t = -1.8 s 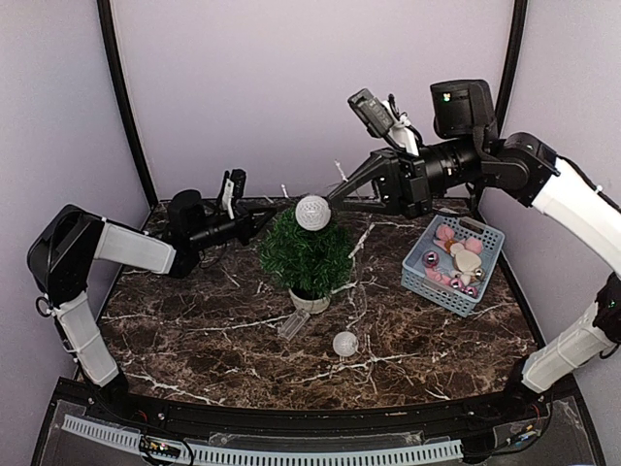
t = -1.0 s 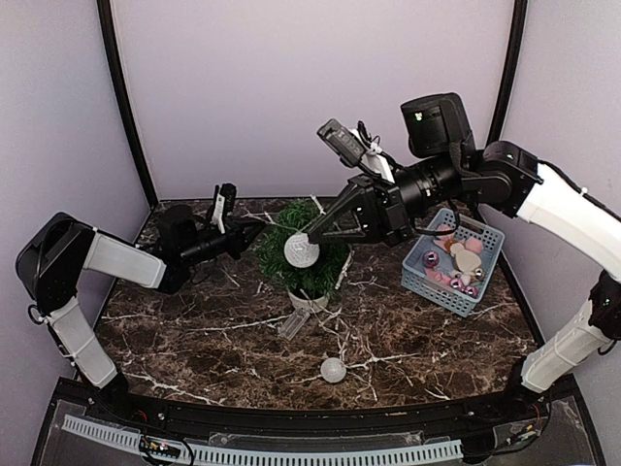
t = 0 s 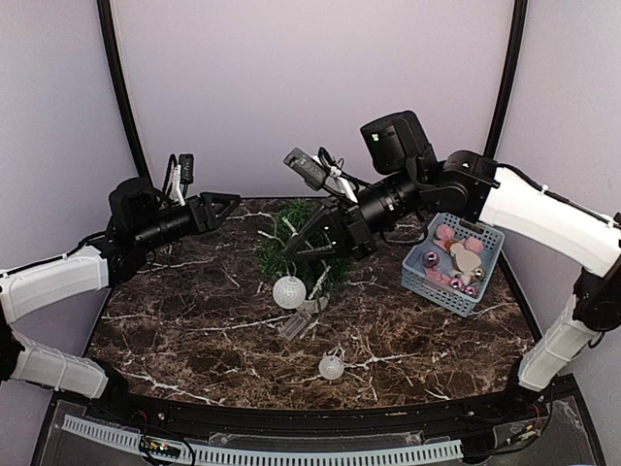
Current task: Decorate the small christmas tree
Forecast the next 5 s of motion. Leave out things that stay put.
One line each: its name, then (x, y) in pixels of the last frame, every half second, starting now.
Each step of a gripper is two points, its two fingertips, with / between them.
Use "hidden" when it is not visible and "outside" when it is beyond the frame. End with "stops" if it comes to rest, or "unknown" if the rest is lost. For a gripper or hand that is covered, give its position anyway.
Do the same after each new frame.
string lights with white balls: (303, 313) (301, 312) (301, 311) (300, 311) (298, 309) (298, 316) (299, 321) (303, 322) (308, 323) (313, 322) (316, 325)
robot's left gripper: (228, 202)/(239, 199) (247, 216)/(256, 206) (268, 213)/(273, 207) (271, 209)/(271, 208) (257, 201)/(258, 201) (256, 211)/(257, 210) (254, 226)/(255, 225) (256, 229)/(257, 229) (265, 240)/(266, 239) (251, 235)/(263, 233) (220, 213)/(239, 216)
robot's right gripper: (286, 257)/(286, 257) (277, 257)/(277, 256) (277, 257)/(277, 256) (276, 255)/(276, 255) (269, 261)/(269, 260) (262, 277)/(262, 277) (265, 287)/(265, 287) (277, 286)/(277, 286) (299, 274)/(299, 273) (319, 271)/(320, 271) (327, 289)/(327, 289)

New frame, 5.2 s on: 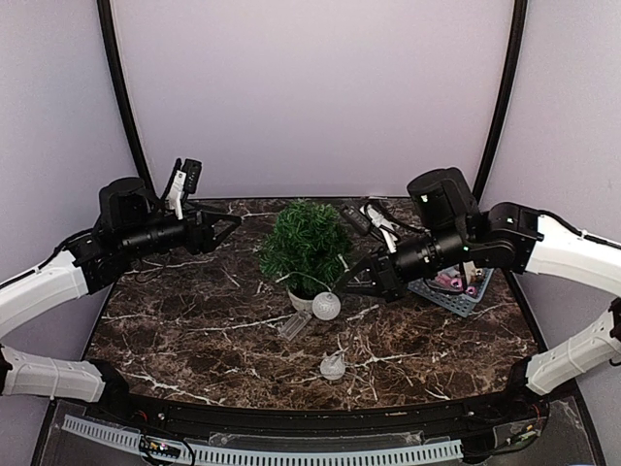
string lights with white balls: (318, 325) (322, 326) (326, 328) (328, 329) (329, 328) (330, 324) (330, 321) (332, 319) (334, 316) (333, 315) (346, 299)
robot's left gripper: (225, 213)/(240, 221) (274, 244)/(283, 261) (320, 251)/(329, 268) (341, 261)/(350, 280) (349, 269)/(353, 279) (336, 272)/(344, 292) (349, 265)/(353, 275) (352, 264)/(352, 265) (353, 257)/(354, 258) stops
robot's right gripper: (339, 286)/(339, 286) (350, 290)/(350, 289) (352, 276)/(353, 276) (352, 273)/(352, 273) (354, 271)/(354, 271) (350, 264)/(350, 263) (349, 263)/(349, 263) (352, 280)/(362, 273) (369, 312)/(383, 300) (358, 350)/(371, 338) (381, 318)/(381, 318)

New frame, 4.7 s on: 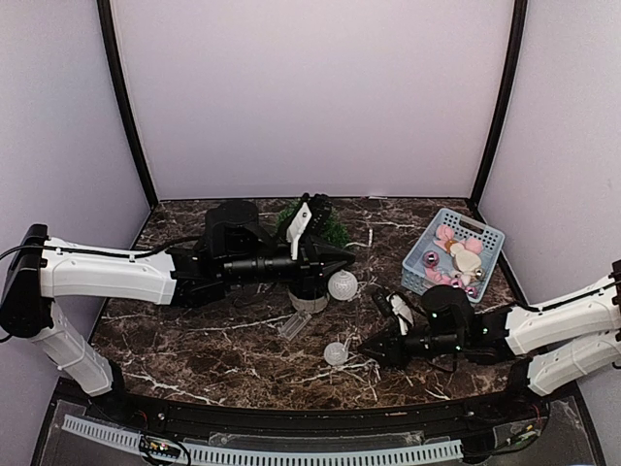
string lights with white balls: (333, 315) (359, 285) (384, 242) (398, 223) (412, 213) (421, 210) (420, 205) (419, 202) (417, 206) (412, 209) (403, 224)
robot's left gripper: (353, 258)/(354, 259) (352, 260)/(352, 261) (349, 263)/(350, 264) (348, 264)/(349, 265) (359, 273)/(359, 274) (360, 264)/(371, 286) (353, 249)/(365, 281) (372, 201)/(391, 228) (404, 208)/(421, 226) (420, 209)/(421, 211) (417, 203)/(417, 204)
robot's right gripper: (359, 349)/(364, 344) (428, 252)/(429, 252) (495, 146)/(495, 146) (516, 95)/(516, 95) (517, 81)/(517, 81) (506, 63)/(506, 63) (506, 47)/(507, 47) (503, 43)/(503, 44) (498, 43)/(499, 44) (494, 55)/(494, 55) (495, 77)/(495, 77)

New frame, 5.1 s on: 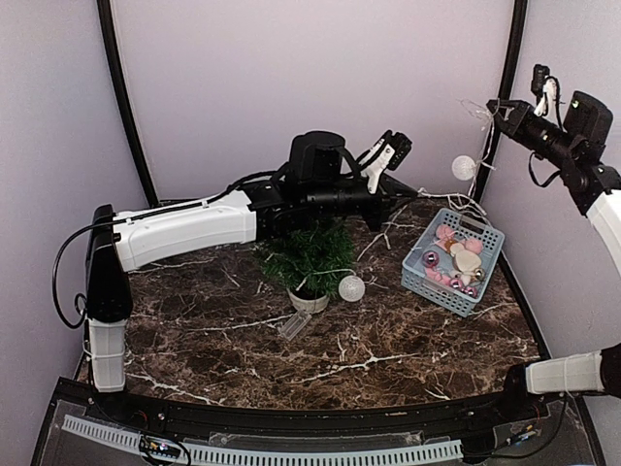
string lights with white balls: (401, 228) (389, 235) (382, 238) (370, 254) (367, 259) (367, 264) (367, 264) (367, 264) (369, 261) (371, 253) (371, 245)
robot's left gripper: (413, 194)/(414, 195) (402, 173)/(402, 174) (399, 169)/(399, 170) (388, 164)/(389, 165) (390, 171)/(391, 172) (394, 179)/(395, 180) (394, 176)/(394, 177) (394, 175)/(395, 176) (386, 174)/(387, 174) (381, 162)/(381, 163) (373, 159)/(374, 159)
robot's right gripper: (490, 104)/(490, 104) (477, 137)/(477, 138) (456, 161)/(457, 161) (444, 210)/(445, 210) (435, 218)/(454, 229) (418, 215)/(430, 217) (400, 213)/(409, 208) (388, 210)/(392, 206) (425, 185)/(425, 185) (450, 129)/(450, 129) (422, 121)/(422, 121)

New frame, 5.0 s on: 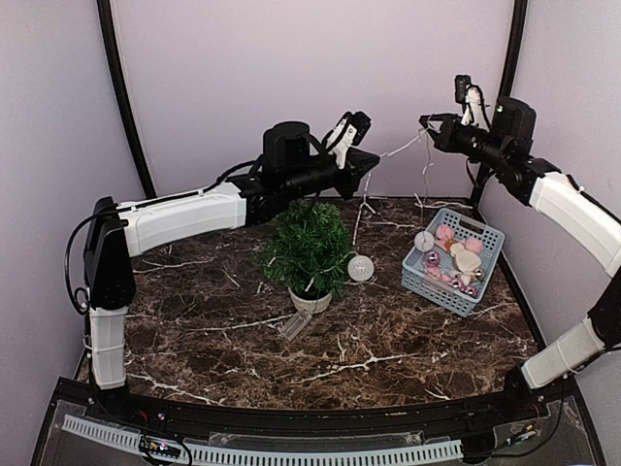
string lights with white balls: (371, 245) (367, 249) (361, 247) (353, 253) (351, 256) (349, 260) (349, 256) (349, 252) (348, 251) (346, 254) (340, 252)
robot's left gripper: (374, 159)/(375, 160) (357, 162)/(370, 174) (340, 129)/(363, 148) (338, 144)/(355, 156) (333, 152)/(346, 158) (341, 159)/(350, 163) (343, 160)/(344, 160) (329, 142)/(330, 143) (325, 153)/(326, 154) (309, 153)/(309, 154) (302, 147)/(302, 147)
robot's right gripper: (423, 120)/(423, 120) (395, 125)/(395, 125) (369, 111)/(369, 111) (341, 122)/(342, 122) (335, 122)/(335, 122) (327, 129)/(327, 129) (337, 127)/(338, 127) (353, 135)/(353, 135) (347, 156)/(347, 155) (342, 183)/(345, 182) (347, 216)/(359, 210)

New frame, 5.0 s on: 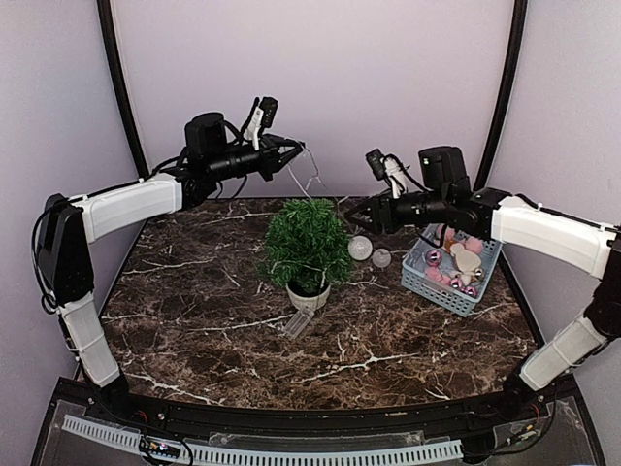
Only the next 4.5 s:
string lights with white balls: (340, 252) (339, 252) (338, 252) (337, 252) (336, 251) (345, 238) (355, 218) (357, 201) (337, 216) (302, 250)
robot's left gripper: (302, 147)/(302, 147) (303, 147)/(304, 147) (303, 147)/(304, 147) (303, 149)/(304, 149) (303, 147)/(304, 148) (303, 148)/(304, 148) (298, 150)/(299, 150) (291, 160)/(292, 160) (289, 172)/(290, 173) (284, 190)/(285, 191)
robot's right gripper: (347, 216)/(359, 210) (371, 206)/(390, 203) (360, 244)/(377, 238) (368, 234)/(383, 227) (361, 250)/(377, 241) (362, 238)/(363, 237) (407, 144)/(407, 144) (394, 119)/(394, 119) (328, 150)/(328, 150) (254, 191)/(254, 191)

